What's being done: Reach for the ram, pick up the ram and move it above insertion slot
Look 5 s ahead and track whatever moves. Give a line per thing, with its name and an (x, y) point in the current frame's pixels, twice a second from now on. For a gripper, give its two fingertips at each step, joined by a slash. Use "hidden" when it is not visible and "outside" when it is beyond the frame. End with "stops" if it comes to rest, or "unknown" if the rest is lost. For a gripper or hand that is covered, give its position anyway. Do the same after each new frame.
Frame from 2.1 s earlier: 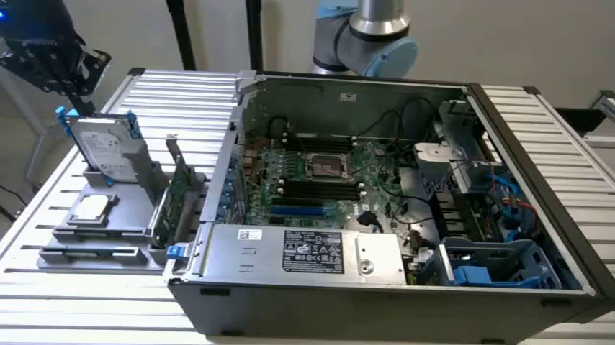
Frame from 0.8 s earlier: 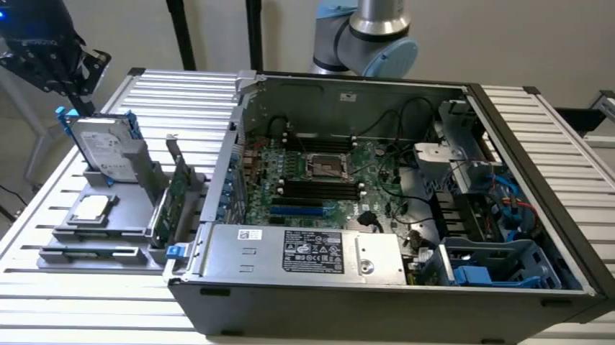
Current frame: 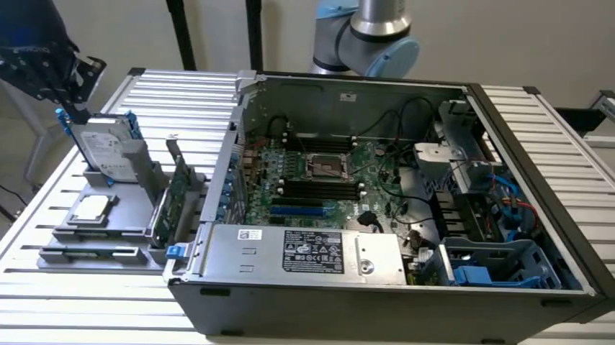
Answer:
gripper: (85, 121)/(84, 121) (80, 127)/(80, 127) (76, 133)/(76, 133) (73, 139)/(73, 139) (73, 143)/(73, 143) (72, 148)/(72, 148) (69, 155)/(69, 155) (67, 160)/(66, 160) stops

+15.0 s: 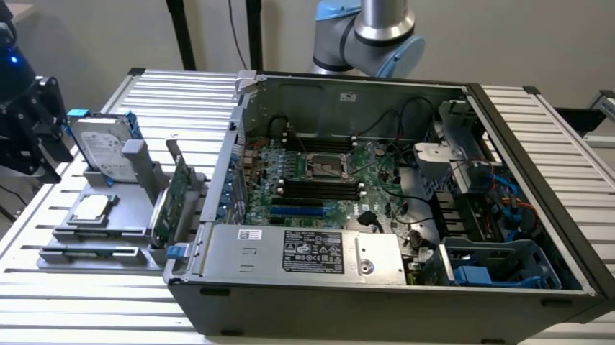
gripper: (68, 164)/(58, 184) (71, 170)/(61, 190) (73, 177)/(63, 197) (75, 184)/(65, 205) (76, 191)/(67, 212) (77, 198)/(68, 219) (78, 206)/(69, 227) (80, 213)/(70, 235) (80, 221)/(71, 243) (82, 228)/(73, 250) (83, 233)/(75, 256)

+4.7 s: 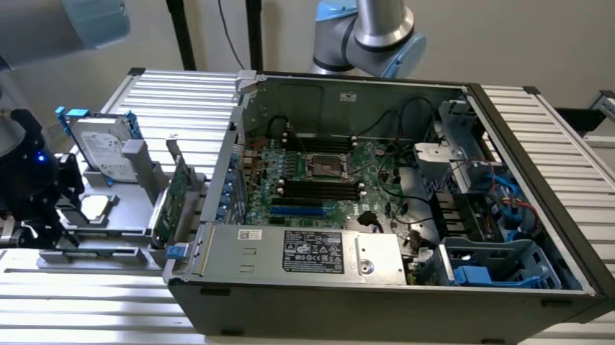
gripper: (82, 230)/(73, 253) (84, 235)/(76, 257) (87, 239)/(79, 261) (89, 242)/(81, 264) (92, 245)/(84, 267) (94, 248)/(86, 270) (95, 248)/(88, 270) (97, 247)/(89, 268) (98, 248)/(91, 267) (96, 256)/(95, 260) (96, 258)/(96, 259)

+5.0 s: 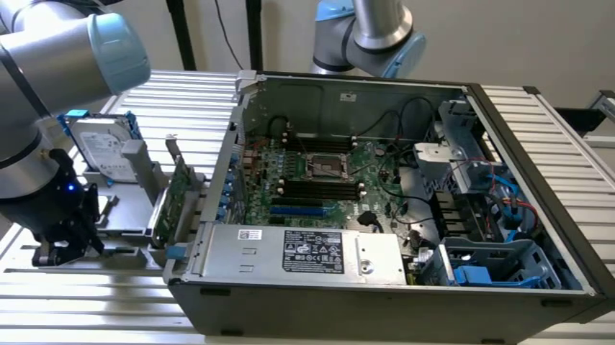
green RAM stick: (91, 253) (91, 253) (91, 253) (91, 253) (88, 249) (86, 246) (81, 239) (75, 231) (70, 222) (66, 211) (66, 202)
gripper: (96, 258)/(96, 259) (97, 258)/(96, 259) (97, 258)/(97, 259) (97, 258)/(97, 259) (95, 255)/(95, 256) (91, 250)/(91, 251) (86, 242)/(85, 243) (79, 233)/(78, 234) (74, 223)/(73, 224) (74, 212)/(73, 213) (75, 200)/(74, 202)

